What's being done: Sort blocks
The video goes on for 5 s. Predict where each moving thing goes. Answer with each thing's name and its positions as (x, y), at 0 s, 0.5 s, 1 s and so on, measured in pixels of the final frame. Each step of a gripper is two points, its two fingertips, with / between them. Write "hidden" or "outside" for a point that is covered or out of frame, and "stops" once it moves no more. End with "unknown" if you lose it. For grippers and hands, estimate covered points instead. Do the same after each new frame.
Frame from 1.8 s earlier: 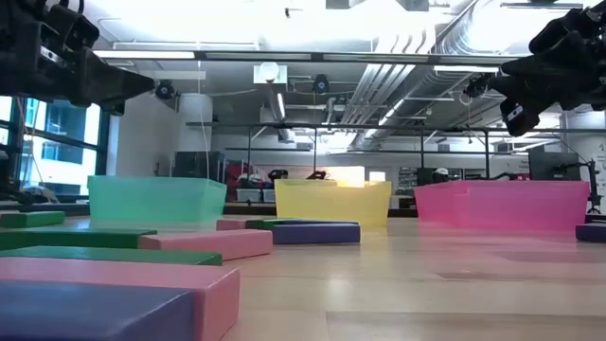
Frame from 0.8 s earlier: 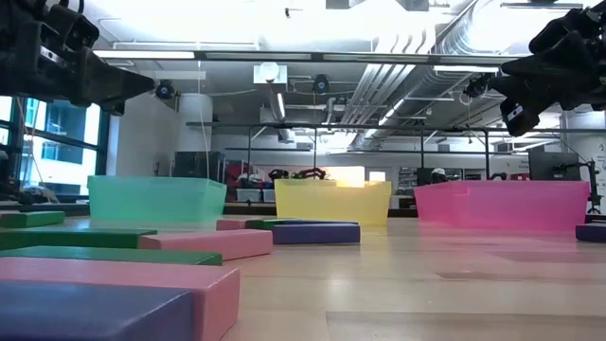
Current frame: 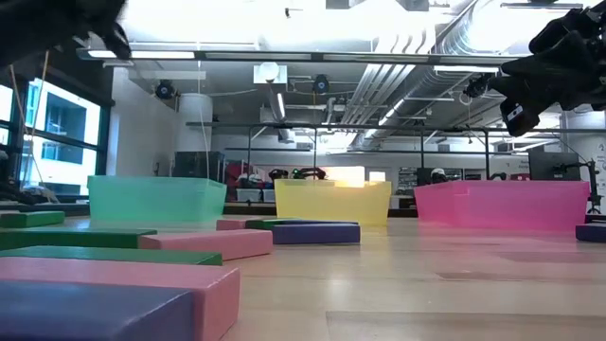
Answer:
pink block: (239, 225) (239, 225) (239, 225) (239, 225) (239, 225) (229, 225) (197, 224) (188, 224) (184, 224) (179, 218) (173, 183)
robot's left gripper: outside (176, 117)/(176, 117) (4, 183)/outside (153, 158)/(155, 152) (233, 188)/(256, 183) (226, 221)/(247, 222) (195, 195)/(208, 202) (168, 188)/(190, 188) (184, 196)/(218, 193) (165, 230)/(196, 234) (172, 160)/(178, 160)

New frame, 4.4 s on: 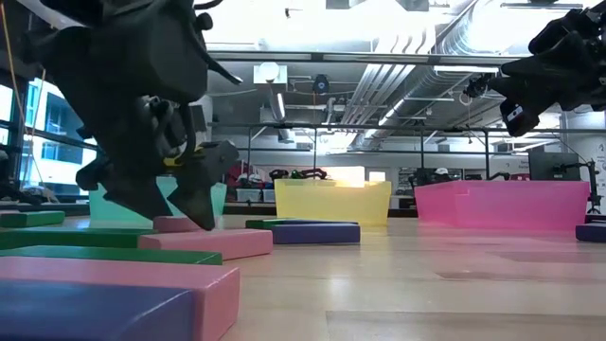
pink block: (180, 224) (174, 190) (168, 156) hidden hidden hidden hidden hidden hidden hidden hidden
robot's left gripper: (168, 228)/(203, 232) (164, 200)/(171, 201) (168, 140)/(174, 140) (159, 194)/(164, 195) (155, 179)/(177, 181) (205, 129)/(220, 121) (209, 115)/(223, 104) (209, 114)/(222, 102) (209, 113)/(221, 102) stops
robot's right gripper: (501, 77)/(491, 88) (501, 77)/(491, 88) (501, 78)/(491, 88) (501, 78)/(491, 88) (500, 78)/(490, 88) (499, 12)/(489, 26) (498, 12)/(482, 32) outside outside outside/(596, 174) outside/(575, 203)

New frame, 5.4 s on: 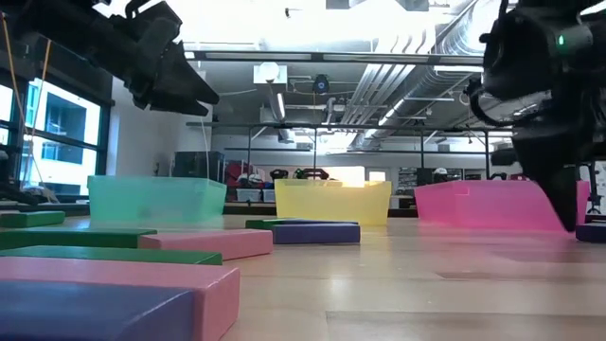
purple block: (595, 232) (540, 201) (477, 165) hidden hidden hidden hidden hidden hidden hidden hidden
robot's left gripper: (209, 112)/(219, 101) (209, 113)/(219, 102) (209, 113)/(220, 101) (210, 111)/(221, 98) (210, 111)/(221, 98) (210, 110)/(221, 98) (209, 104)/(218, 90) stops
robot's right gripper: outside/(577, 234) (556, 230)/(546, 226) (442, 147)/(445, 147) (465, 195)/(472, 196) (469, 215)/(480, 216) (458, 159)/(479, 162) (454, 98)/(457, 107) outside outside outside outside

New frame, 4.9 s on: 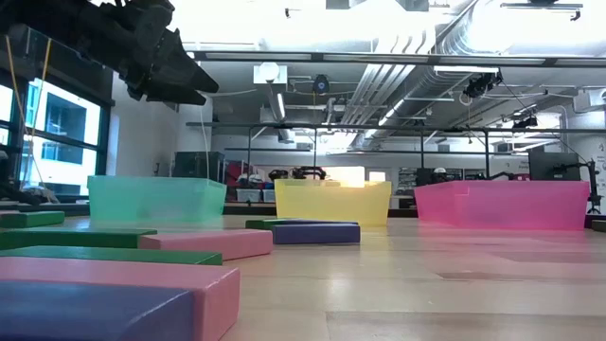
pink block: hidden hidden hidden hidden (351, 137) (311, 162) (230, 86) (201, 53) (190, 36) (184, 76) (159, 156)
robot's left gripper: (206, 101)/(217, 89) (206, 101)/(217, 89) (206, 101)/(218, 89) (207, 100)/(218, 87) (206, 100)/(218, 87) (206, 100)/(218, 87) (198, 80)/(212, 73) (212, 32)/(215, 17) (212, 10)/outside (203, 61)/(206, 60) (165, 163)/(170, 164)
robot's right gripper: outside outside outside (520, 97)/(519, 103) (355, 160)/(358, 162) (330, 172)/(334, 172) (224, 93)/(226, 96) (201, 60)/(203, 64) (193, 48)/(194, 53) (270, 121)/(275, 127) (340, 150)/(342, 147)

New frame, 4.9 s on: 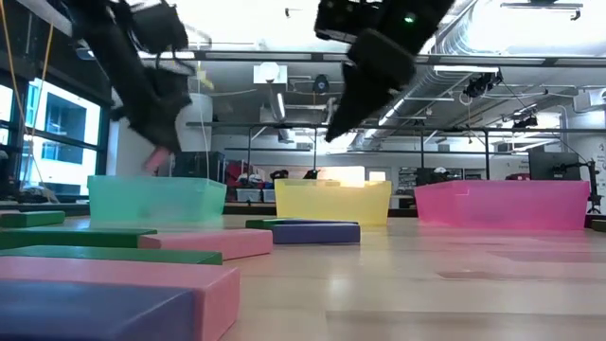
green block: (276, 226) (276, 226) (273, 226) (271, 226) (280, 221) (305, 207) (329, 193) hidden hidden hidden hidden
robot's left gripper: (170, 155)/(175, 156) (143, 205)/(150, 207) (143, 192)/(156, 195) (171, 134)/(182, 130) (195, 109)/(204, 101) (182, 111)/(192, 103) (167, 122)/(179, 115) (168, 121)/(180, 113) (167, 120)/(178, 112) (166, 121)/(177, 115) (172, 130)/(183, 126)
robot's right gripper: (333, 141)/(335, 138) (313, 171)/(315, 167) (281, 179)/(271, 173) (296, 232)/(276, 222) (285, 232)/(280, 230) (278, 147)/(278, 147) (347, 174)/(349, 174) (333, 210)/(340, 211) (340, 137)/(350, 138) (451, 63)/(441, 65) outside/(582, 134)

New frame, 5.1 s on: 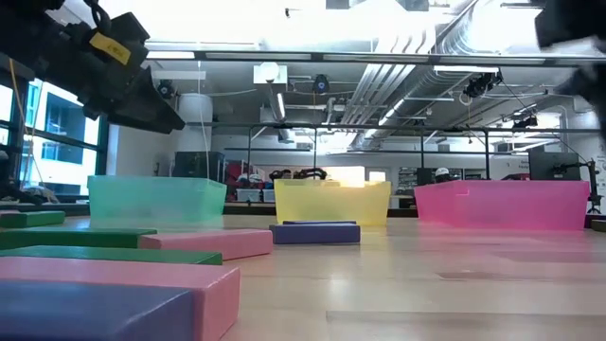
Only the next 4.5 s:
purple block: hidden hidden hidden (425, 143) (457, 134) hidden hidden hidden hidden hidden
robot's left gripper: (173, 130)/(183, 126) (181, 118)/(193, 114) (182, 121)/(195, 117) (182, 122)/(195, 118) (186, 118)/(198, 113) (189, 116)/(201, 110) (189, 115)/(201, 110) (210, 106)/(217, 100) (221, 160)/(194, 165) (124, 219)/(75, 231)
robot's right gripper: outside outside outside (428, 172)/(429, 171) (483, 162)/(485, 162) (497, 218)/(500, 217) (466, 184)/(473, 181) (415, 119)/(418, 124) (423, 121)/(418, 129) (407, 137)/(405, 142)

